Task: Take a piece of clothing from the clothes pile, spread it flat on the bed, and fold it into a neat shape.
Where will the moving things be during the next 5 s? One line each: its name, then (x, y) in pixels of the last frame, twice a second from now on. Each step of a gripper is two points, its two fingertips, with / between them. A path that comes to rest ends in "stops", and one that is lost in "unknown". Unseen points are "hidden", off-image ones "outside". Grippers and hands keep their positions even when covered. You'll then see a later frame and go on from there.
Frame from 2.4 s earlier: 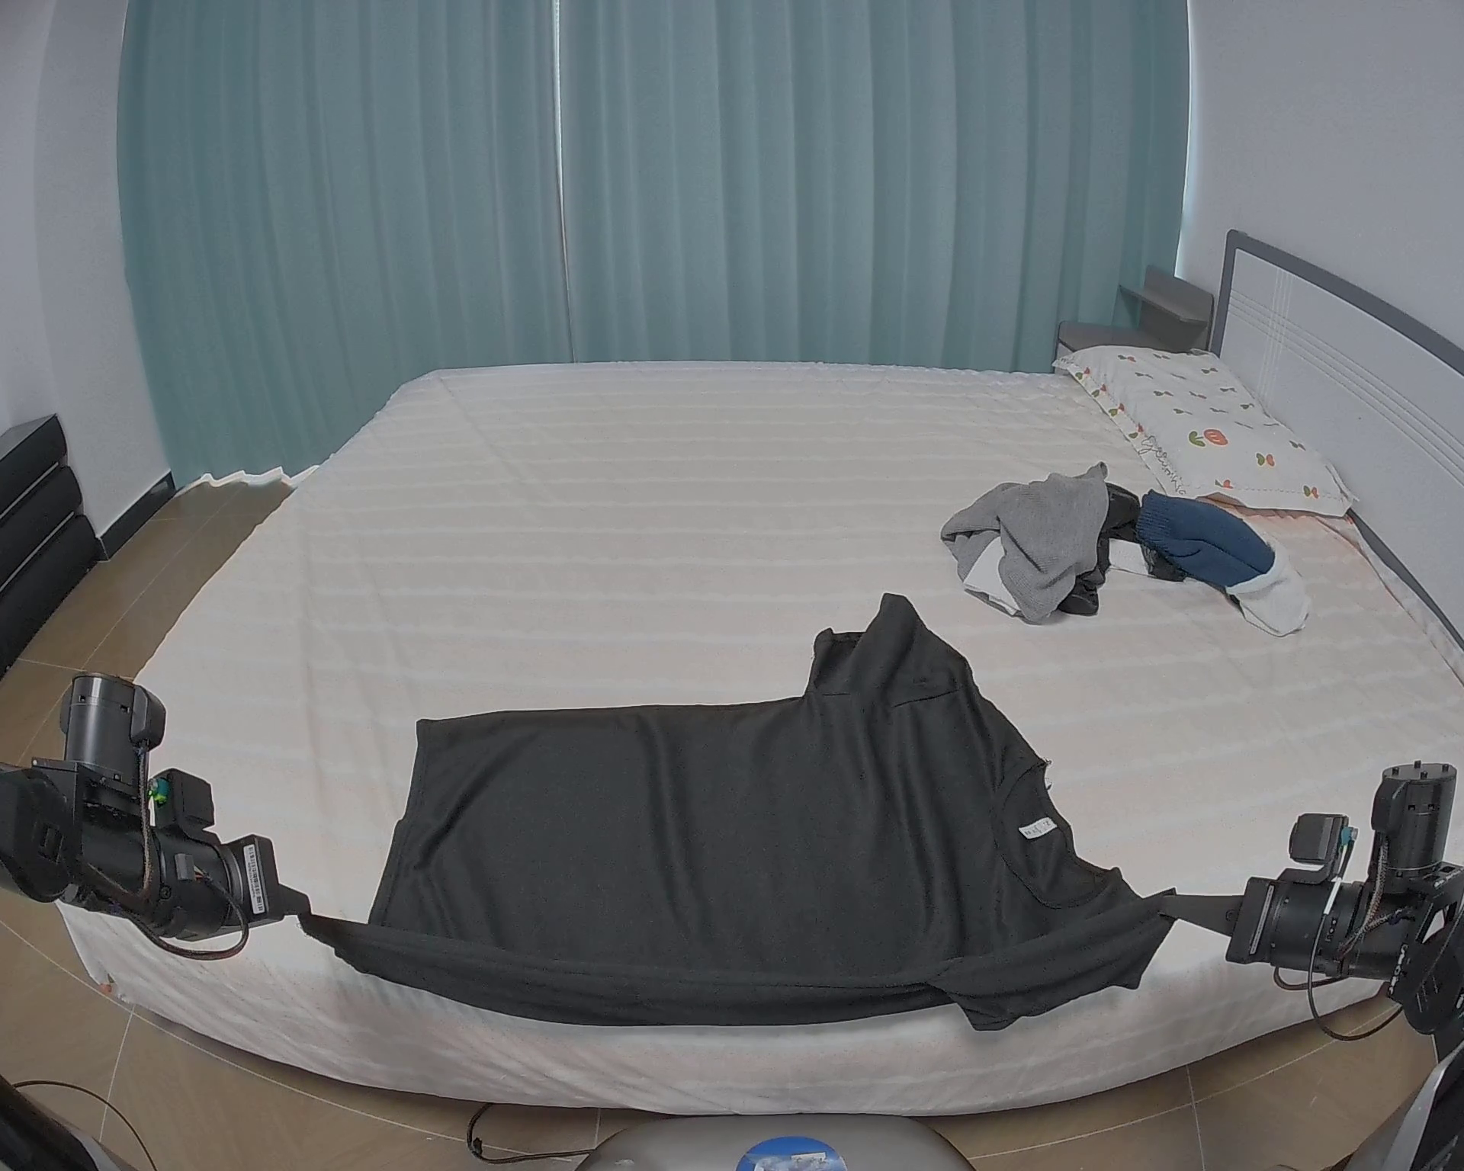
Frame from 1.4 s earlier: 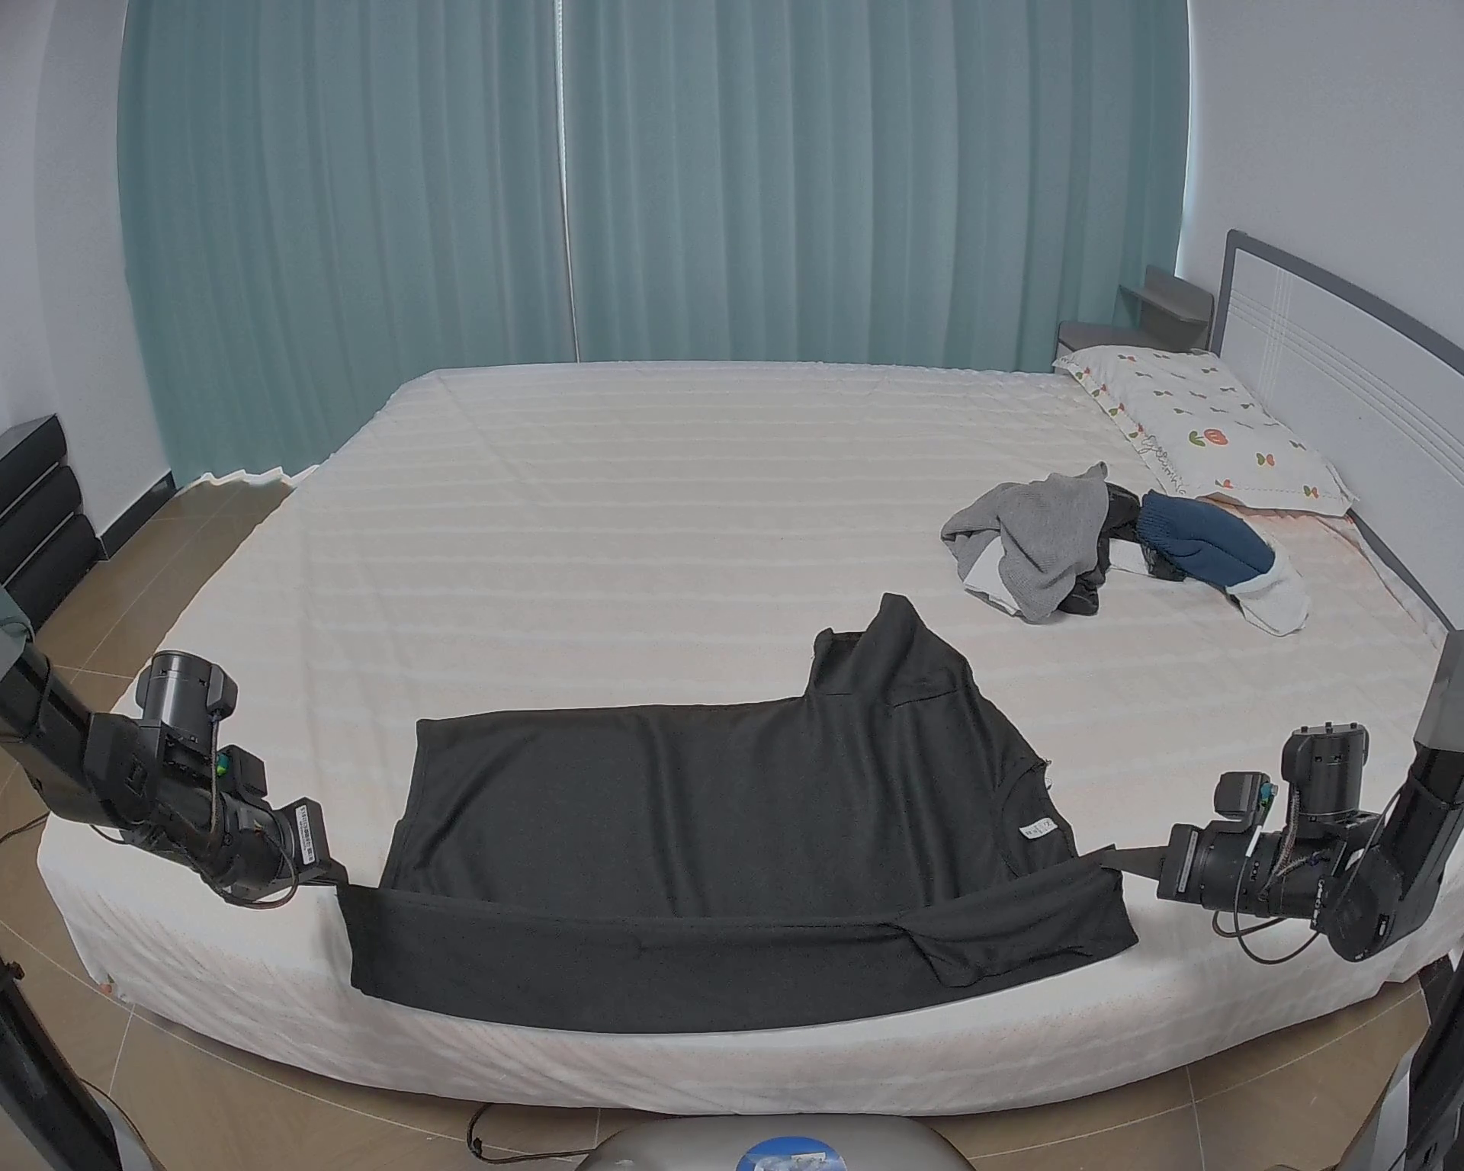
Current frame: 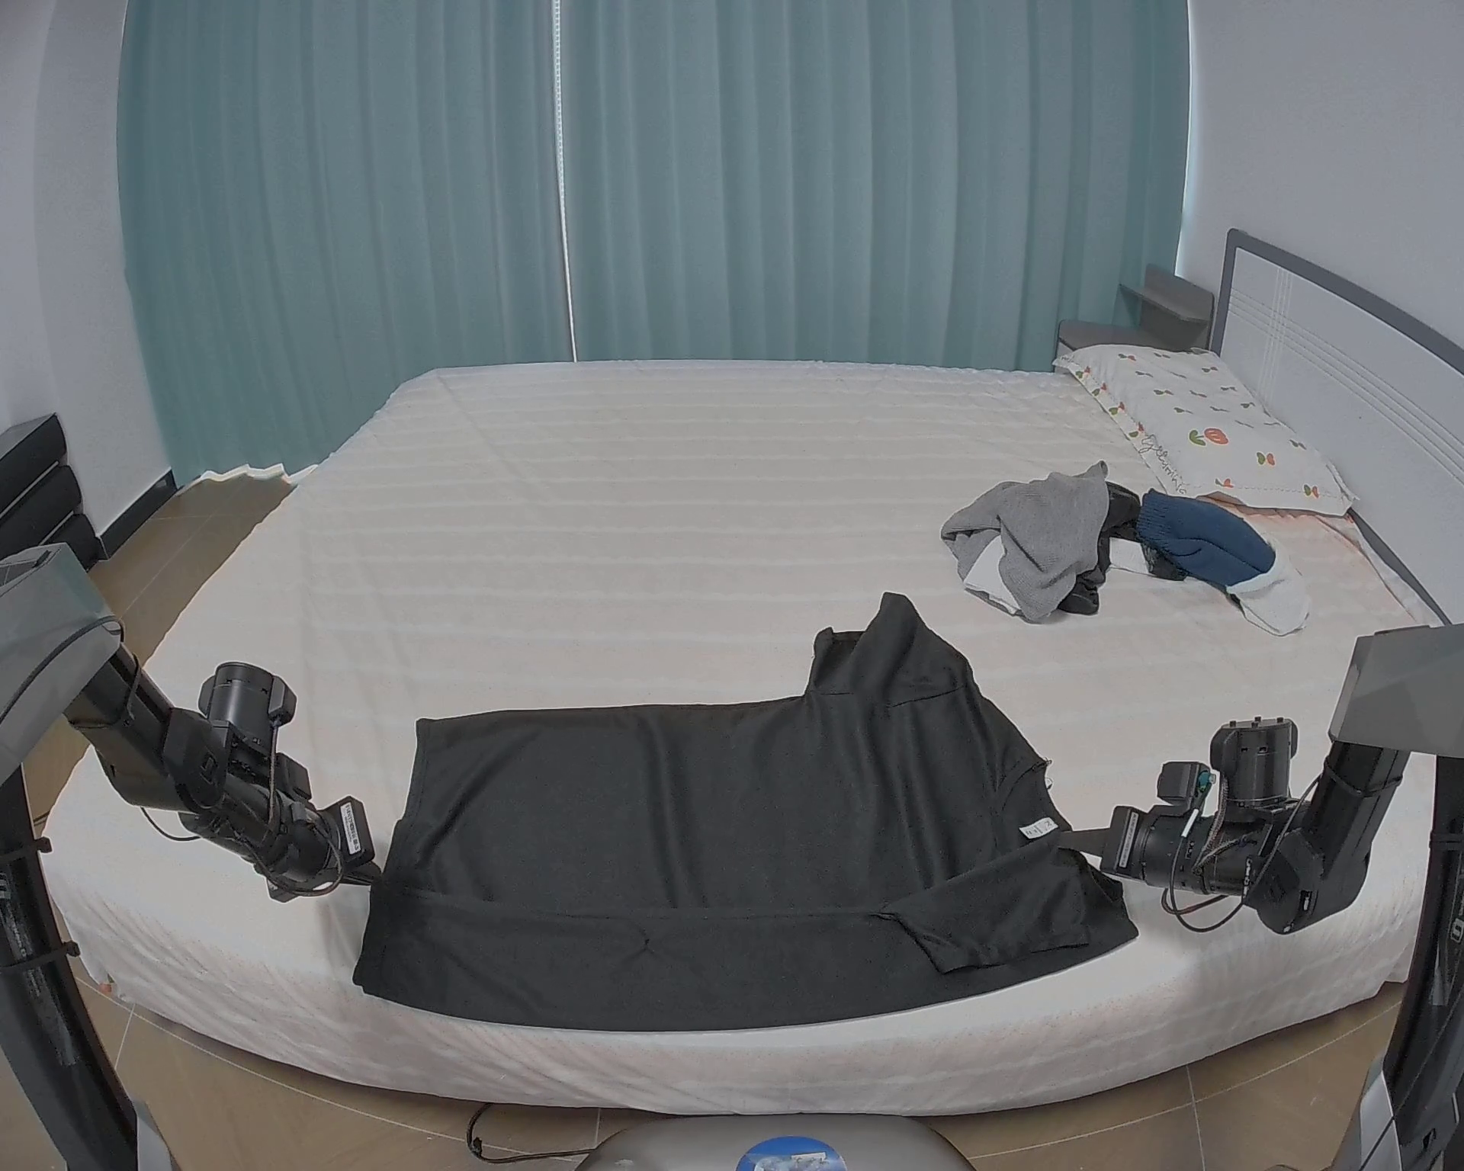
black T-shirt: (743, 853) (743, 853) (742, 853) (749, 854) (767, 871) (772, 901) (764, 915) (749, 927) stops
robot's left gripper: (377, 880)/(382, 878) (345, 895)/(425, 854) (335, 893)/(404, 830) (329, 895)/(391, 824) (338, 897)/(399, 822) (343, 892)/(403, 814) (345, 890)/(405, 813) (344, 872)/(401, 789) (350, 824)/(406, 745) (377, 779)/(439, 730) (390, 795)/(452, 755)
robot's right gripper: (1064, 830)/(1068, 832) (1039, 804)/(1092, 837) (1065, 783)/(1110, 846) (1063, 793)/(1108, 857) (1057, 797)/(1103, 861) (1057, 797)/(1103, 860) (1057, 799)/(1103, 862) (1057, 801)/(1103, 864) (1057, 800)/(1103, 862) (1054, 806)/(1101, 868) (1049, 812)/(1098, 873)

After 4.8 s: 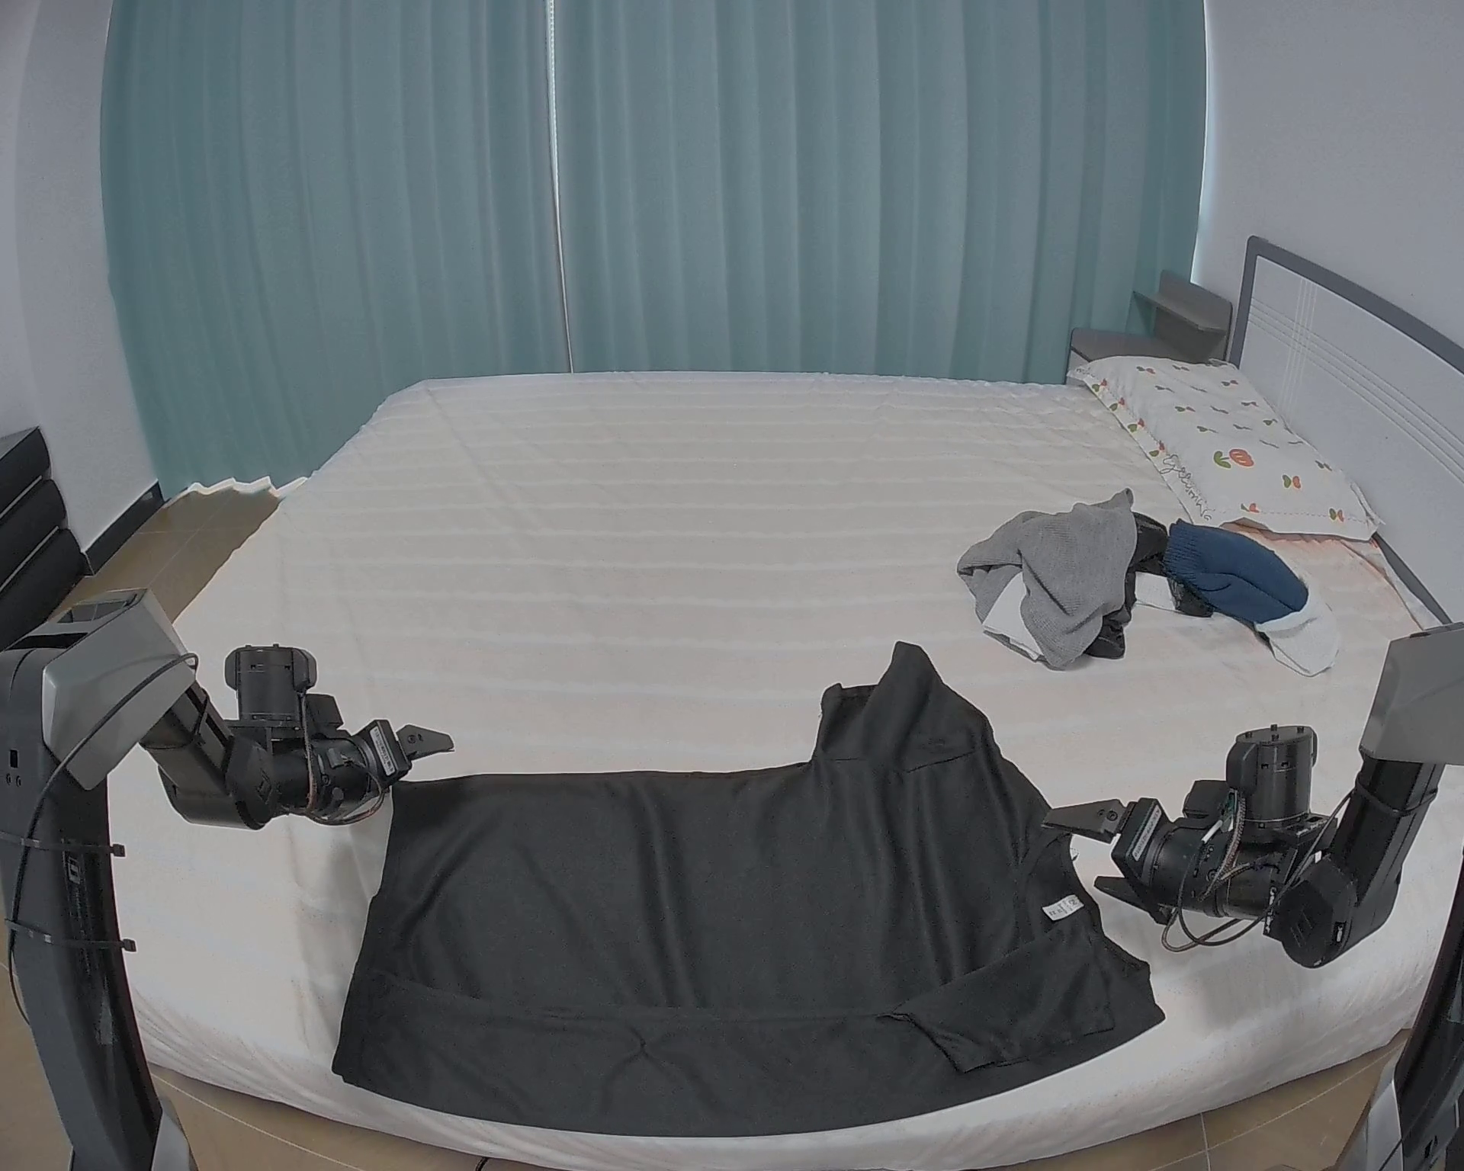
black T-shirt: (748, 931) (747, 930) (746, 929) (746, 929) (746, 929) (745, 927) (740, 917) (732, 905) stops
robot's left gripper: (388, 785)/(449, 744) (413, 785)/(427, 776) (405, 766)/(409, 763) (398, 762)/(402, 759) (394, 764)/(398, 761) (394, 763)/(398, 759) (379, 742)/(383, 739) (361, 730)/(365, 726) (352, 720)/(356, 716) (349, 725)/(352, 721) (355, 743)/(358, 740)
robot's right gripper: (1052, 810)/(1099, 871) (1046, 791)/(1094, 852) (1000, 721)/(1055, 778) (959, 682)/(1023, 718) (932, 679)/(995, 705) (976, 702)/(980, 704) (1015, 664)/(1018, 666) (1033, 651)/(1036, 653) (1043, 647)/(1046, 650) (1044, 662)/(1048, 664) (1047, 659)/(1050, 661)

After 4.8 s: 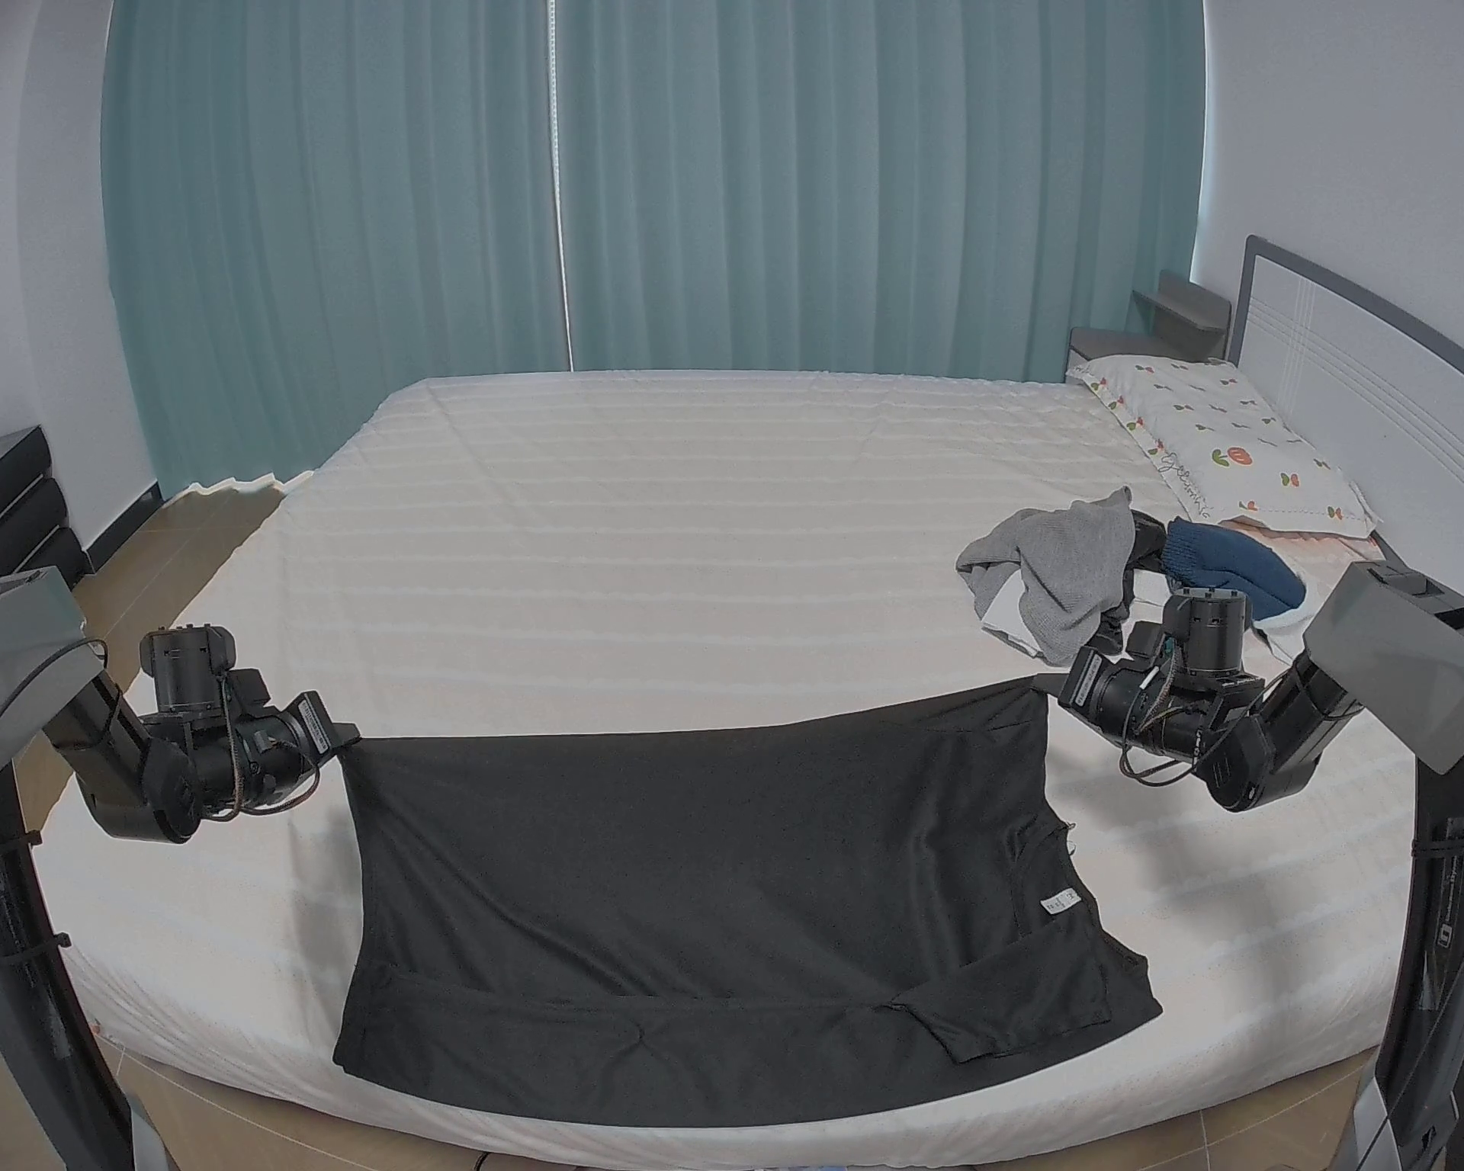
black T-shirt: (730, 908) (734, 905) (734, 906) (735, 930) (739, 961) (748, 982) stops
robot's left gripper: (351, 738)/(355, 735) (357, 741)/(361, 738) (357, 743)/(361, 740) (356, 774)/(360, 771) (351, 835)/(355, 834) (358, 919)/(363, 919) (363, 943)/(368, 942) (373, 952)/(378, 952) (339, 956)/(417, 947) (328, 919)/(401, 893) (354, 900)/(416, 866)
robot's right gripper: (1044, 670)/(1047, 673) (1050, 650)/(1053, 653) (1054, 668)/(1057, 671) (1069, 719)/(1072, 721) (1102, 800)/(1105, 801) (1101, 886)/(1104, 886) (1094, 910)/(1098, 910) (1089, 909)/(1093, 909) (1060, 885)/(1125, 892) (1069, 831)/(1127, 860) (1063, 790)/(1110, 844)

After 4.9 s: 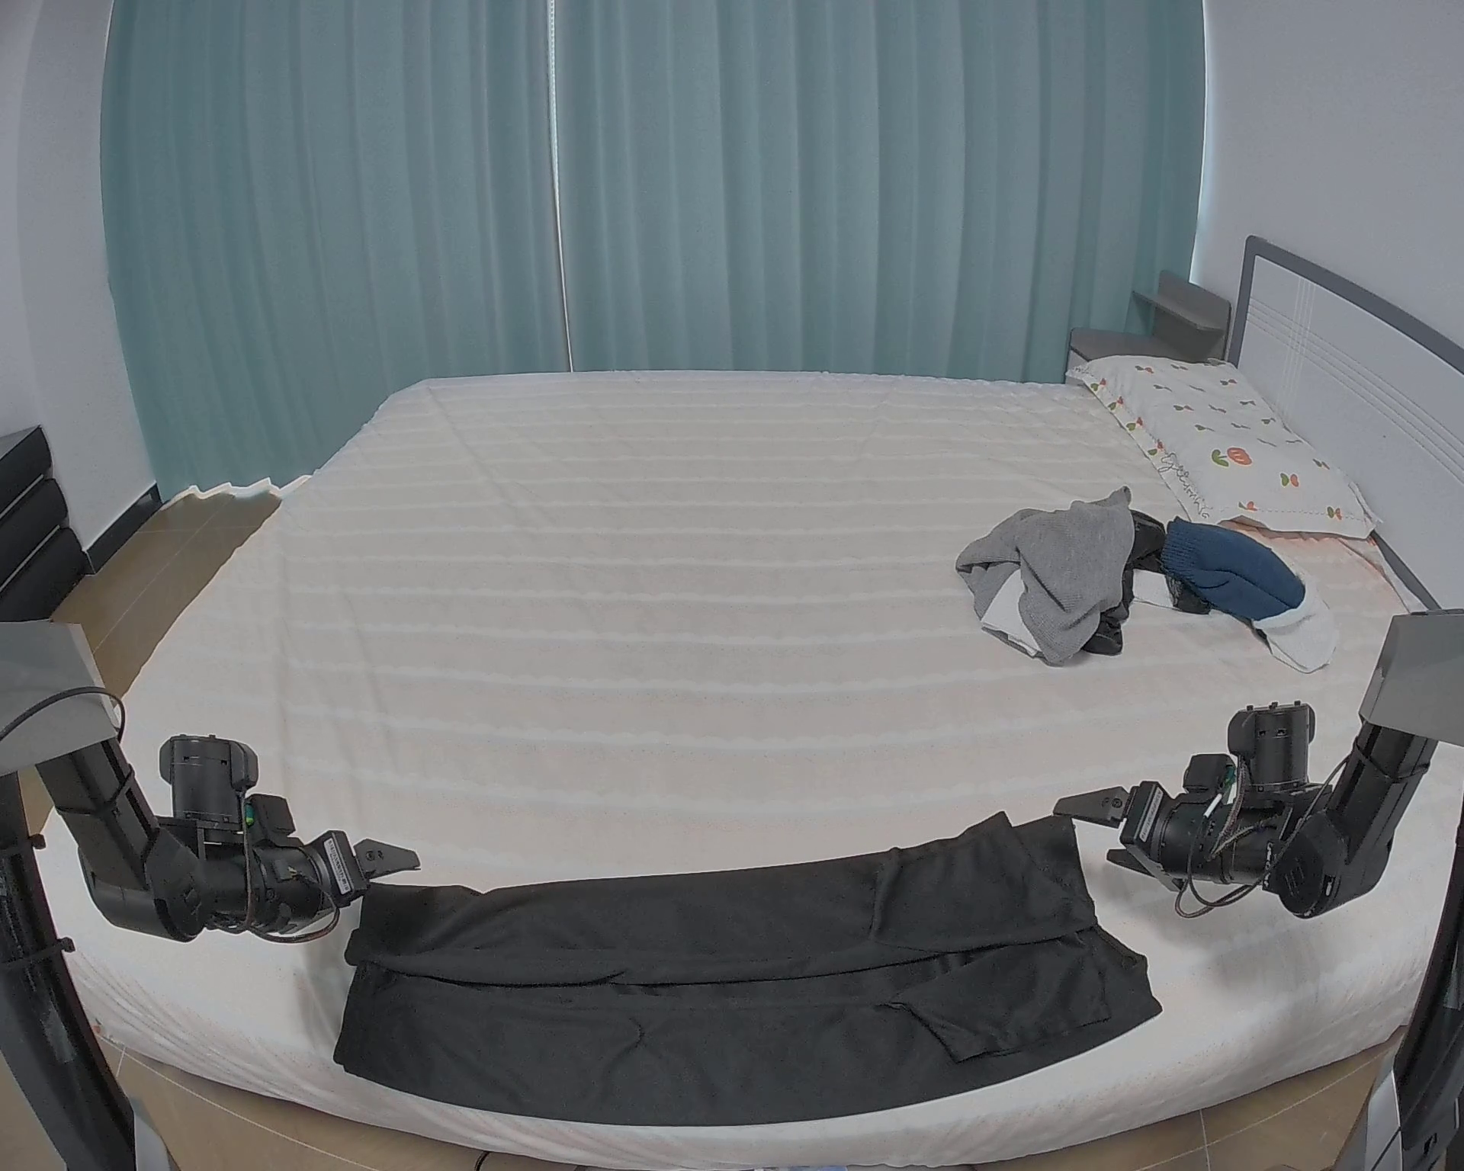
black T-shirt: (748, 983) (748, 983) (744, 982) (743, 981) (743, 981) (743, 981) (743, 979) (743, 968) (743, 923) (743, 909) (742, 904)
robot's left gripper: (348, 899)/(416, 862) (372, 882)/(375, 879) (359, 872)/(363, 870) (361, 875)/(364, 873) (361, 877)/(364, 874) (360, 877)/(363, 874) (345, 891)/(380, 861) (335, 906)/(396, 851) (342, 915)/(404, 859) (376, 872)/(404, 841) (367, 840)/(370, 837)
robot's right gripper: (1063, 794)/(1113, 844) (1063, 791)/(1106, 851) (1051, 790)/(1095, 850) (1041, 783)/(1087, 842) (1048, 797)/(1068, 821) (1063, 793)/(1066, 797) (1049, 761)/(1086, 819) (1072, 756)/(1102, 831) (1075, 763)/(1103, 839) (1071, 765)/(1100, 840) (1056, 763)/(1091, 840)

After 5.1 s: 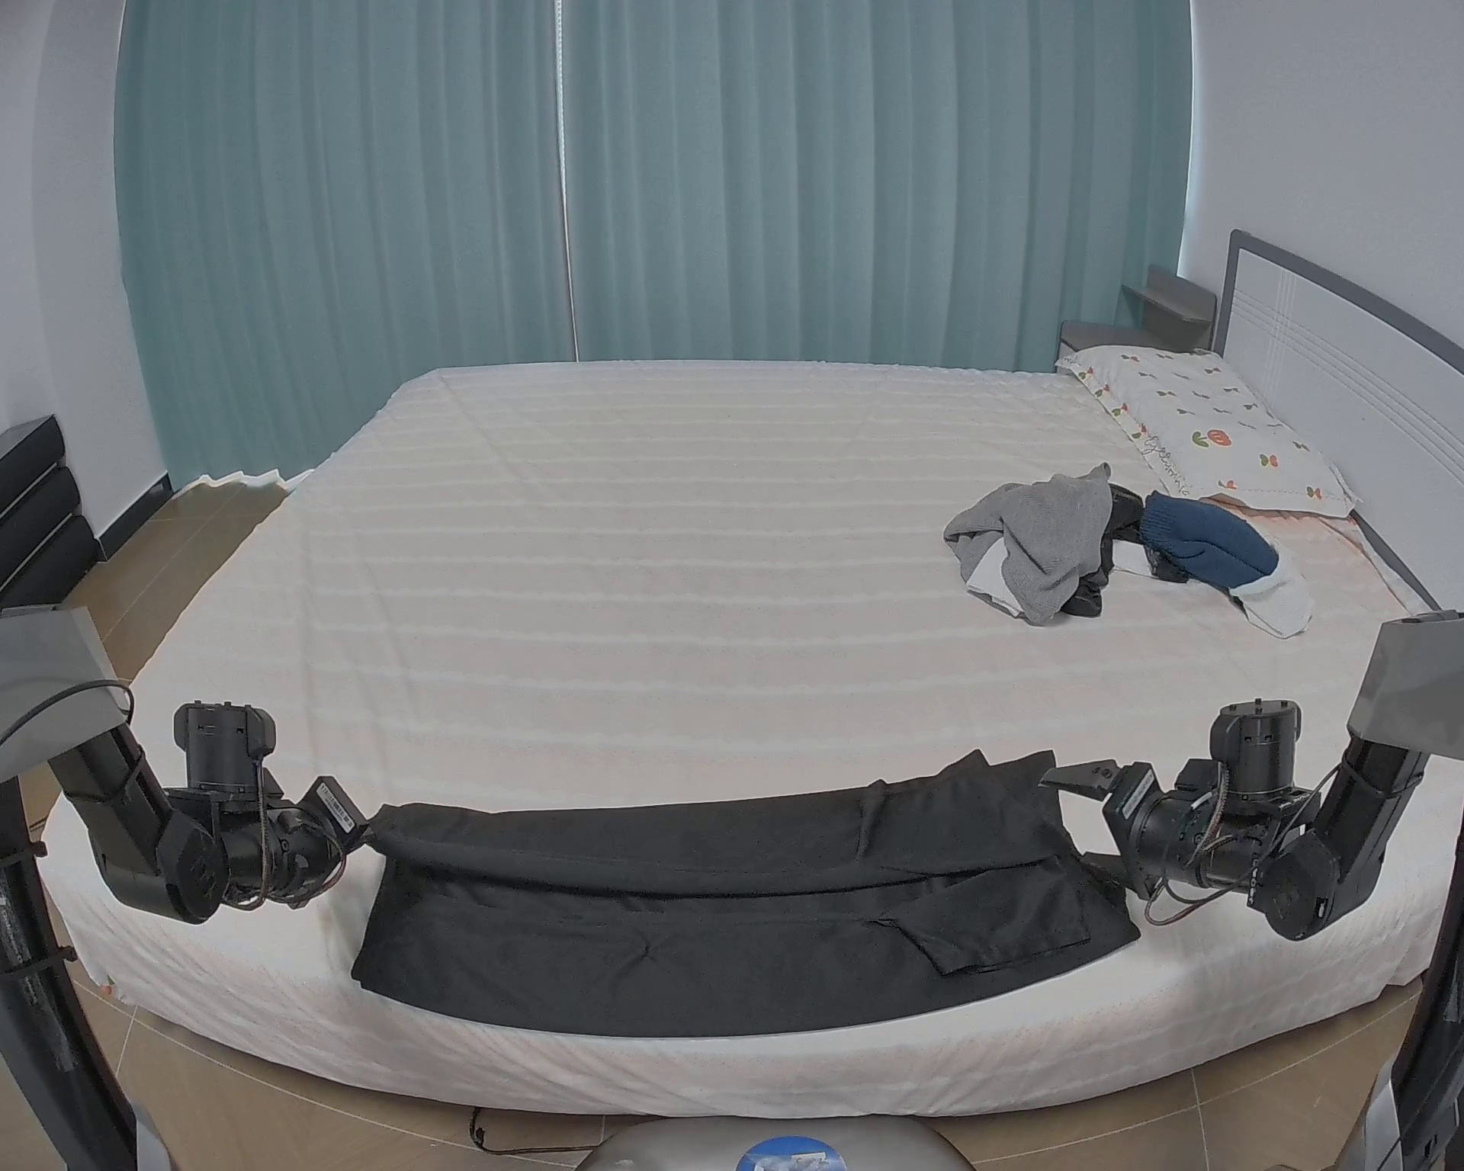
robot's left gripper: (364, 833)/(367, 830) (362, 832)/(365, 828) (364, 833)/(367, 829) (365, 835)/(368, 831) (365, 830)/(368, 826) (365, 830)/(368, 826) (366, 833)/(369, 829) (366, 834)/(369, 830) (365, 846)/(369, 843) (360, 880)/(364, 877) (349, 901)/(381, 879)
robot's right gripper: (1044, 776)/(1084, 852) (1017, 780)/(1063, 857) (1009, 790)/(1059, 868) (1017, 808)/(1040, 846) (1039, 798)/(1042, 802) (1035, 778)/(1055, 816) (1007, 763)/(1058, 837) (1015, 801)/(1037, 828) (1057, 807)/(1060, 811) (1063, 829)/(1066, 832) (1039, 818)/(1077, 857)

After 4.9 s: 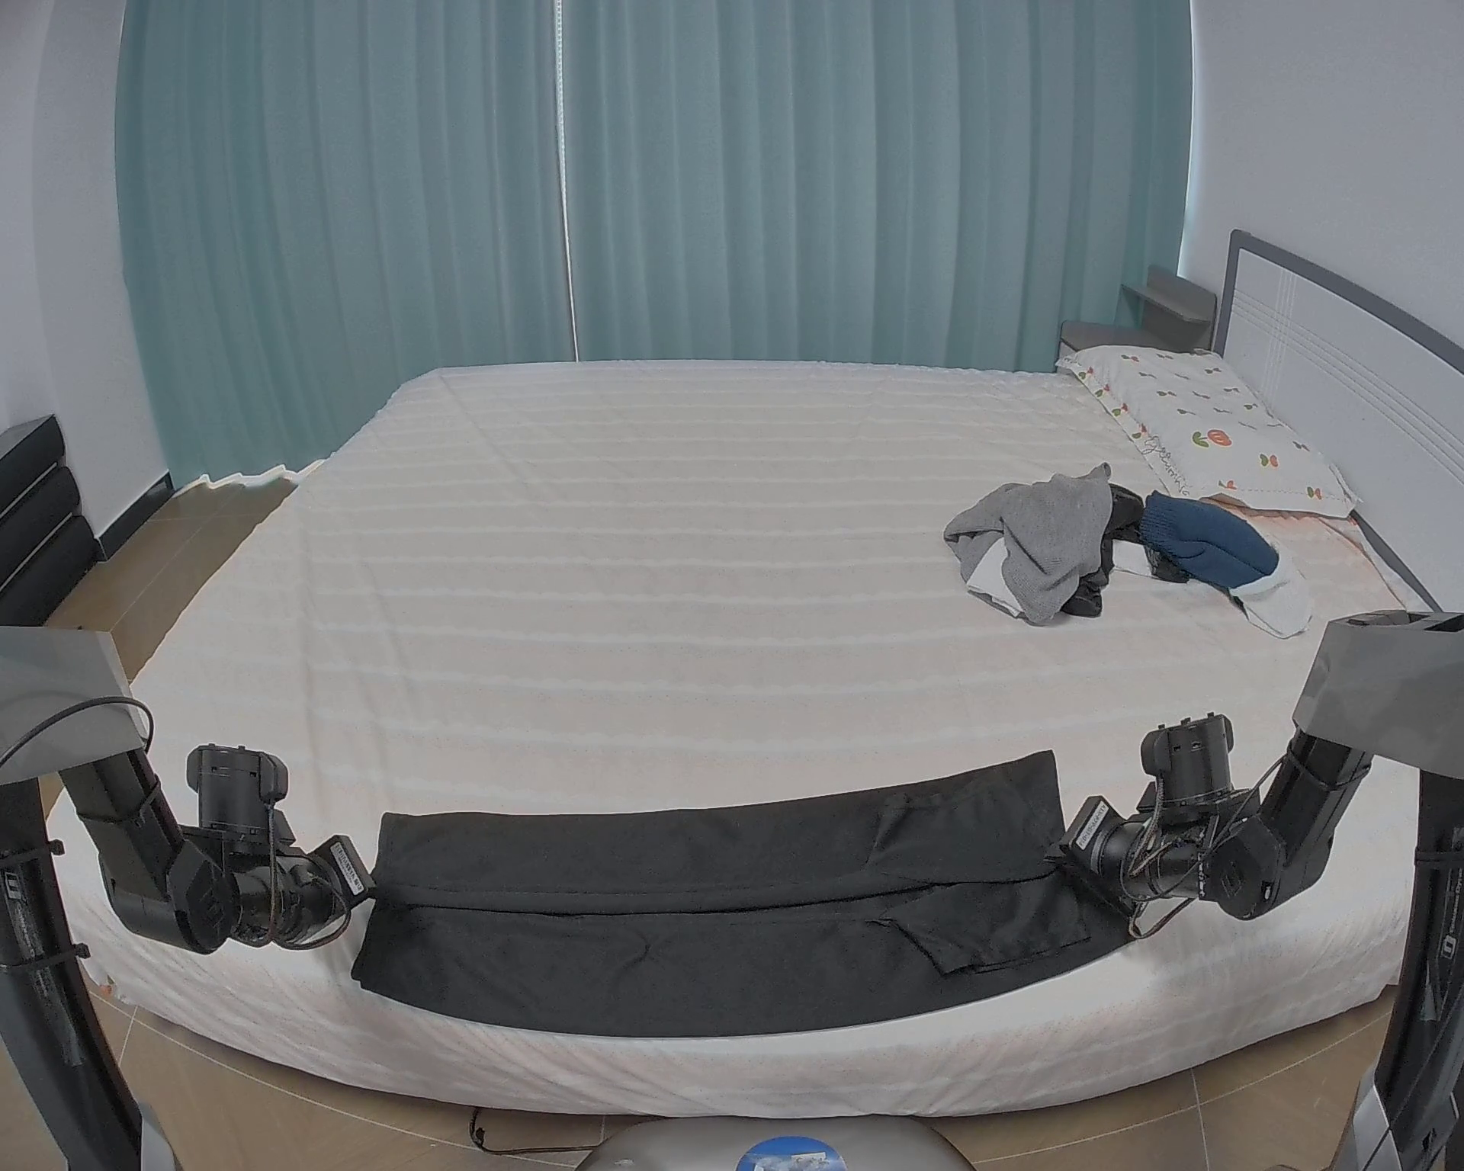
black T-shirt: (741, 906) (741, 906) (741, 906) (741, 905) (739, 904) (739, 903) (739, 903) (739, 903) (740, 916) (741, 936) (741, 937)
robot's left gripper: (360, 893)/(370, 887) (333, 897)/(401, 844) (363, 842)/(425, 782) (386, 815)/(389, 811) (377, 803)/(380, 799) (351, 830)/(403, 763) (344, 831)/(396, 761) (343, 834)/(394, 762) (341, 834)/(392, 761) (341, 844)/(413, 807) (360, 890)/(438, 874)
robot's right gripper: (1052, 837)/(1067, 852) (1052, 779)/(1106, 843) (1058, 767)/(1107, 836) (1059, 767)/(1108, 836) (1060, 767)/(1108, 836) (1061, 768)/(1108, 839) stops

